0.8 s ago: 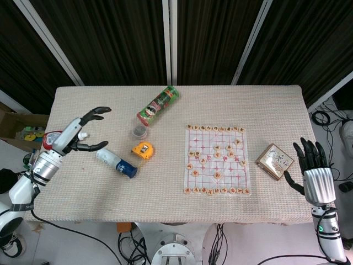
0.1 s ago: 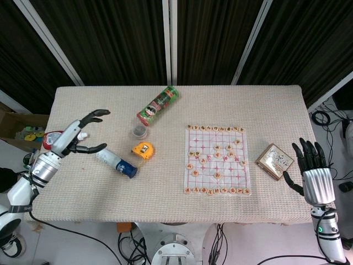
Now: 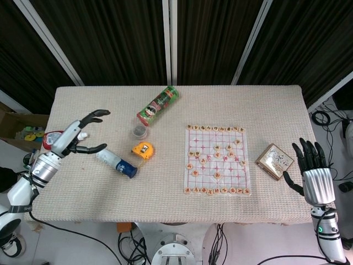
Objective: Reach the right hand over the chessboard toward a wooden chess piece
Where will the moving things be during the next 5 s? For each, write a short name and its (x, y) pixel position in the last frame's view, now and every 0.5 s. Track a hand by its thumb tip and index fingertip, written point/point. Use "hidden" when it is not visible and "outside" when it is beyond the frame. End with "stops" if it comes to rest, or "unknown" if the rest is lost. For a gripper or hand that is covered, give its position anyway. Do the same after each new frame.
left robot hand: (106, 145)/(110, 113) (105, 147)/(108, 113) (100, 150)/(102, 116) (83, 161)/(87, 129) (82, 168)/(87, 137) (82, 169)/(86, 138) (80, 168)/(84, 137) stops
right robot hand: (285, 172)/(293, 144) (280, 171)/(286, 142) (271, 170)/(273, 143) (244, 169)/(239, 152) (227, 165)/(222, 149) (219, 161)/(214, 147) (217, 159)/(211, 147) (217, 158)/(212, 146) (218, 155)/(213, 143) (218, 152)/(214, 140) (219, 151)/(213, 138)

